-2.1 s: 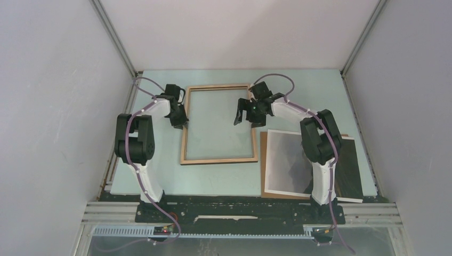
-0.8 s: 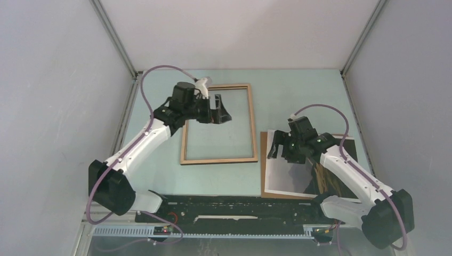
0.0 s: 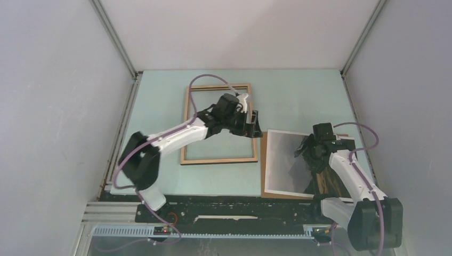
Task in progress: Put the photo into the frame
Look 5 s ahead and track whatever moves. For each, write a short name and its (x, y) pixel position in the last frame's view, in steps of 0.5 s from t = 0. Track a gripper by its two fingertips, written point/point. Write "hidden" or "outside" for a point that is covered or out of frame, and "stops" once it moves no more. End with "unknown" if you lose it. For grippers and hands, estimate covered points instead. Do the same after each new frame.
robot's left gripper: (247, 132)/(262, 135) (266, 121)/(281, 122) (267, 127)/(282, 126) (267, 128)/(283, 128) (271, 131)/(285, 130) (275, 130)/(286, 128) (274, 131)/(280, 130) (282, 124)/(285, 123) (279, 127)/(284, 126) (277, 130)/(279, 130) (280, 126)/(280, 126)

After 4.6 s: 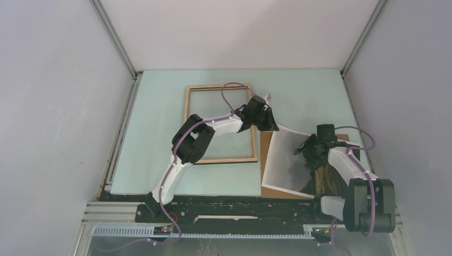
landscape photo: (314, 165) (312, 161) (262, 111) (192, 75) (216, 120) (225, 130) (229, 136) (227, 134) (227, 126) (220, 122) (218, 122)
robot's left gripper: (278, 130)/(278, 130) (280, 121)/(280, 121) (246, 71)/(246, 71) (198, 32)/(198, 32) (251, 108)/(251, 108) (261, 146)/(261, 146) (262, 153)/(262, 153) (247, 141)/(258, 154) (175, 115)/(191, 108) (172, 129)/(183, 117) (179, 131)/(189, 118)
robot's right gripper: (296, 154)/(305, 165) (296, 153)/(310, 165) (300, 128)/(318, 139) (297, 132)/(314, 142) (292, 140)/(306, 152) (275, 131)/(282, 144) (257, 140)/(262, 148) (258, 140)/(258, 140) (255, 132)/(255, 132) (246, 126)/(246, 126) (245, 129)/(245, 129)

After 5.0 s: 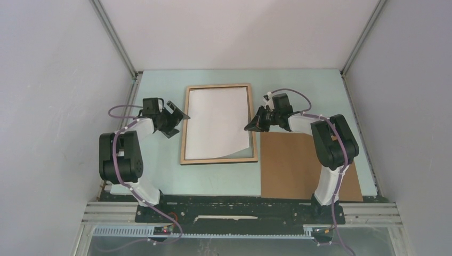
robot's left gripper: (179, 131)/(188, 118) (183, 133)/(191, 119) (182, 133)/(190, 119) (174, 120)/(185, 108) (203, 122)/(216, 118) (244, 156)/(258, 162) (252, 167)/(268, 166) (256, 176)/(270, 170) (258, 177)/(272, 171) (255, 175)/(270, 170) (261, 173)/(274, 167)
robot's right gripper: (245, 129)/(245, 129) (242, 128)/(242, 128) (243, 130)/(246, 131) (249, 128)/(264, 131) (272, 155)/(288, 159) (287, 155)/(300, 166) (291, 155)/(303, 168) (290, 154)/(301, 167) (289, 153)/(300, 165) (296, 157)/(307, 170) (295, 157)/(306, 170)

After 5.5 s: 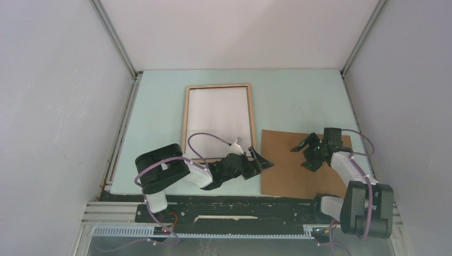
brown backing board: (309, 165) (309, 163) (309, 162) (309, 159) (309, 158) (309, 158) (309, 158) (313, 155) (313, 150) (313, 145) (312, 144)
robot's left gripper: (263, 170)/(273, 163) (263, 167)/(272, 159) (263, 164)/(272, 158) (262, 151)/(269, 143) (255, 136)/(258, 133) (254, 168)/(267, 166) (256, 175)/(269, 170) (267, 173)/(273, 166) (261, 157)/(265, 150) (259, 133)/(262, 126) (250, 136)/(259, 130)
robot's right gripper: (291, 151)/(301, 164) (290, 149)/(300, 162) (289, 148)/(299, 161) (284, 144)/(298, 154) (280, 152)/(293, 161) (287, 153)/(302, 163) (288, 153)/(302, 163) (286, 148)/(300, 158) (281, 142)/(294, 151) stops

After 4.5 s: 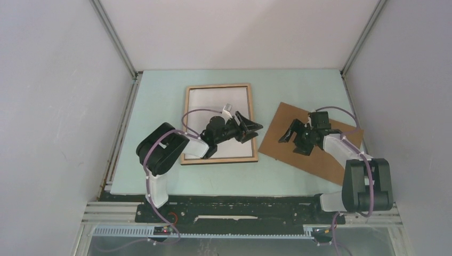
brown backing board: (313, 144) (312, 144) (312, 144) (312, 144) (312, 144) (312, 144) (312, 144) (312, 144) (312, 143) (312, 137) (304, 127)
robot's left gripper: (258, 133)/(262, 126) (250, 136)/(259, 131) (230, 151)/(241, 151) (212, 155)/(223, 157) (220, 152)/(234, 154) (246, 137)/(263, 140) (262, 133)/(280, 136) (260, 136)/(278, 140) (259, 138)/(277, 138) (265, 140)/(280, 135) (261, 126)/(273, 119)
robot's right gripper: (280, 141)/(293, 150) (279, 143)/(293, 152) (257, 152)/(272, 158) (236, 152)/(249, 157) (261, 135)/(276, 142) (331, 142)/(341, 160) (346, 154)/(353, 173) (349, 160)/(354, 179) (350, 161)/(353, 180) (351, 153)/(355, 171) (339, 145)/(345, 162)

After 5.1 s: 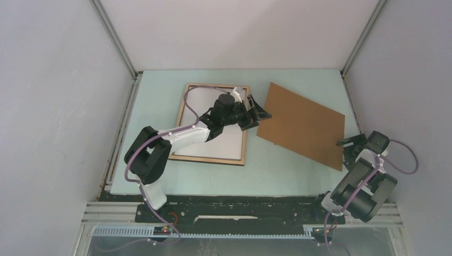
brown backing board: (303, 126) (303, 120) (301, 116) (294, 118) (283, 113) (269, 117) (254, 134) (250, 132) (254, 127) (258, 125) (255, 128)
robot's left gripper: (260, 124)/(272, 117) (265, 112)/(271, 102) (274, 125)/(279, 116) (261, 127)/(266, 125) (256, 120)/(256, 120) (240, 121)/(240, 121) (222, 129)/(222, 129) (221, 121)/(221, 121) (228, 105)/(228, 105) (230, 103)/(230, 103) (228, 107)/(228, 107)
robot's right gripper: (337, 145)/(343, 161) (332, 143)/(339, 159) (325, 141)/(331, 157) (320, 144)/(327, 160) (310, 139)/(322, 152) (288, 130)/(303, 135) (277, 122)/(289, 123) (274, 124)/(289, 125) (257, 160)/(276, 153) (241, 163)/(259, 154) (248, 152)/(256, 149)

